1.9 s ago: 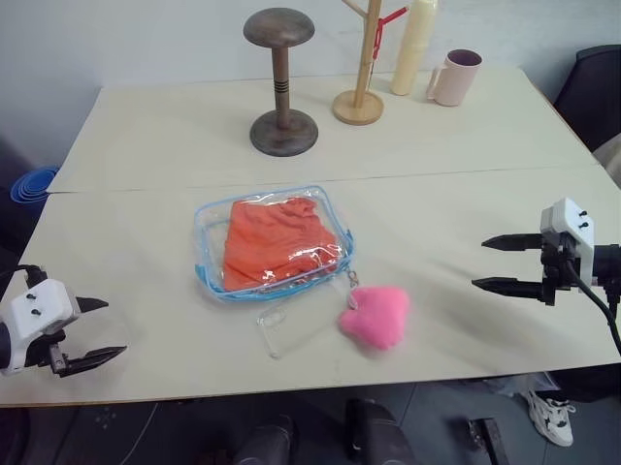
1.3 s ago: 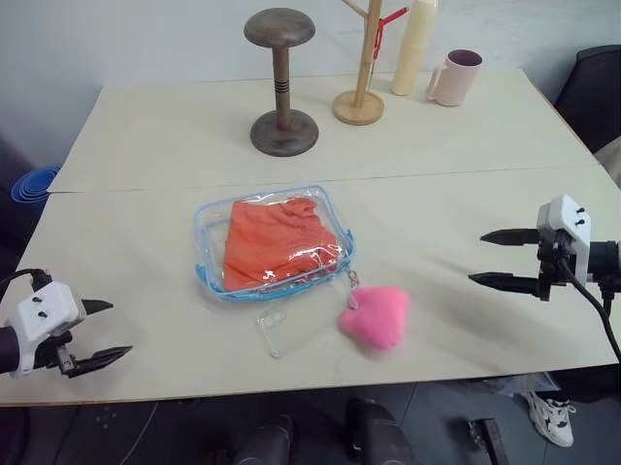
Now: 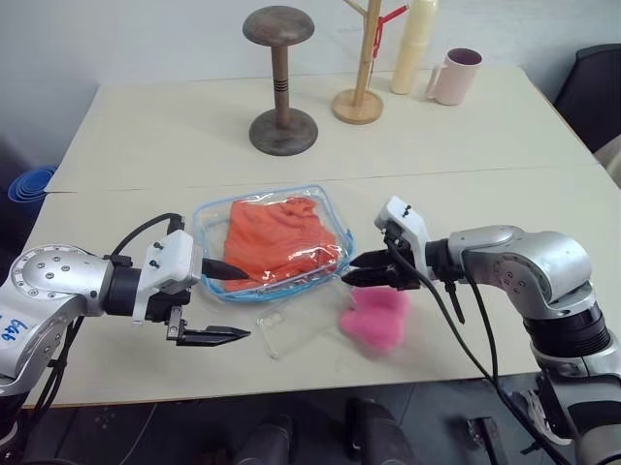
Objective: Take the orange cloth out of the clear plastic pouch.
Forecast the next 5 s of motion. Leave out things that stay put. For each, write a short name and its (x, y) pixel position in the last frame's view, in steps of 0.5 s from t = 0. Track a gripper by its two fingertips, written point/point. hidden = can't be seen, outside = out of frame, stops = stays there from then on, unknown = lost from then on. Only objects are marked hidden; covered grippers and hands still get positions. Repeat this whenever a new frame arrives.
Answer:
clear plastic pouch with blue trim: (273, 243) (273, 243) (273, 243) (273, 243) (273, 243) (277, 240) (283, 250) (288, 259) (300, 263) stops
orange cloth: (278, 242) (278, 242) (278, 242) (278, 242) (278, 242) (281, 239) (287, 249) (292, 258) (301, 261) stops
pink plush heart keychain: (376, 316) (376, 316) (376, 316) (382, 316) (375, 311) (379, 311) (384, 318) (389, 326) (394, 331) (394, 331) (390, 328)
clear phone case: (304, 319) (304, 319) (310, 323) (514, 253) (522, 262) stops
left gripper: (249, 277)/(251, 333) (261, 269)/(264, 325) (265, 265)/(268, 322) (305, 236)/(310, 295) (295, 244)/(300, 300) (230, 257)/(229, 306) (236, 277)/(234, 309) (241, 297)/(239, 312) (248, 304)/(244, 316) (240, 300)/(230, 345) (261, 269)/(260, 314)
right gripper: (348, 264)/(341, 279) (341, 282)/(332, 296) (336, 272)/(332, 277) (556, 236)/(554, 240) (533, 239)/(530, 242) (390, 228)/(396, 279) (393, 243)/(401, 294) (397, 259)/(407, 309) (406, 275)/(415, 324) (425, 293)/(421, 335) (406, 305)/(398, 323)

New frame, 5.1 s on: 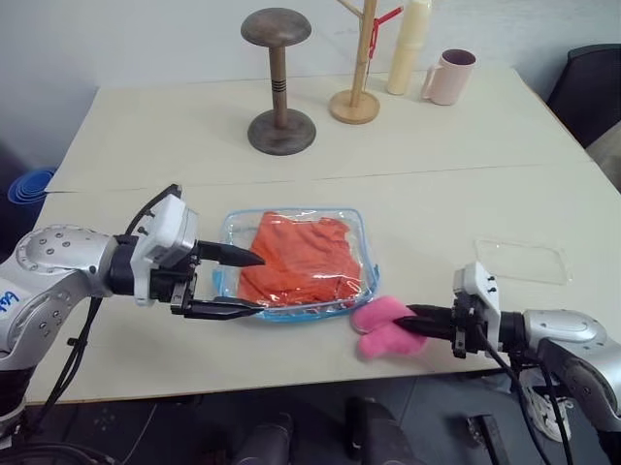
clear plastic pouch with blue trim: (297, 264) (297, 260) (297, 261) (294, 264) (296, 262) (297, 260) (295, 258) (306, 250) (319, 256) (323, 260) (323, 260)
orange cloth: (301, 263) (301, 257) (301, 257) (298, 260) (301, 259) (302, 258) (300, 255) (306, 249) (319, 255) (324, 258) (324, 258)
pink plush heart keychain: (389, 327) (416, 299) (351, 305) (331, 331) (336, 335) (338, 339) (326, 337) (270, 325) (177, 274) (163, 281) (183, 299)
left gripper: (265, 263)/(266, 308) (267, 257)/(269, 302) (286, 269)/(282, 316) (300, 287)/(295, 331) (315, 298)/(311, 335) (330, 313)/(328, 338) (315, 315)/(317, 334) (254, 306)/(262, 324) (161, 264)/(172, 275) (147, 272)/(158, 282) (160, 262)/(173, 297)
right gripper: (403, 307)/(393, 321) (432, 283)/(424, 295) (367, 287)/(364, 302) (327, 312)/(333, 339) (344, 294)/(352, 332) (365, 269)/(371, 310) (365, 277)/(371, 295) (367, 286)/(373, 291) (383, 294)/(389, 299) (394, 291)/(400, 294) (417, 254)/(413, 299)

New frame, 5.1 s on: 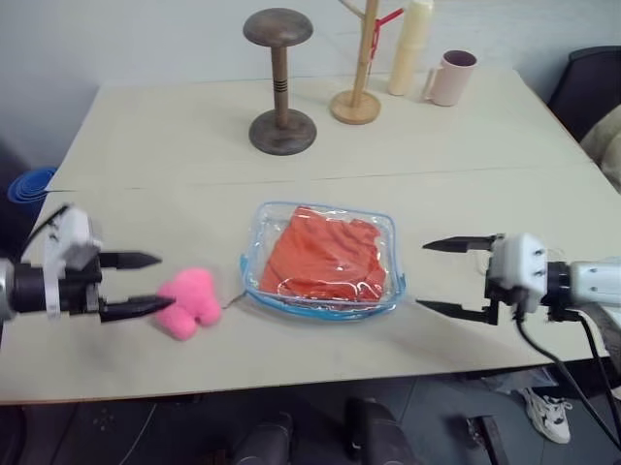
clear plastic pouch with blue trim: (323, 261) (323, 261) (332, 260) (340, 262) (342, 253) (340, 246) (341, 242) (346, 242) (351, 243) (345, 244) (332, 249)
orange cloth: (324, 258) (324, 258) (332, 257) (340, 258) (344, 248) (346, 241) (347, 239) (352, 244) (357, 248) (396, 254) (435, 250)
pink plush heart keychain: (187, 302) (185, 307) (195, 306) (215, 303) (227, 301) (229, 299) (233, 296) (240, 294) (247, 293) (249, 303) (245, 318)
left gripper: (162, 260)/(176, 300) (278, 262)/(267, 311) (286, 270)/(280, 292) (300, 271)/(304, 279) (307, 258)/(312, 266) (310, 251)/(315, 258) (313, 244)/(318, 251) (318, 238)/(323, 245) (323, 232)/(327, 239) (311, 249)/(316, 261) (301, 262)/(305, 282)
right gripper: (422, 247)/(415, 300) (389, 259)/(380, 311) (386, 266)/(376, 315) (380, 281)/(375, 311) (361, 278)/(356, 295) (367, 256)/(355, 294) (365, 245)/(353, 283) (362, 256)/(357, 277) (358, 267)/(361, 272) (397, 264)/(399, 273) (436, 253)/(440, 268)

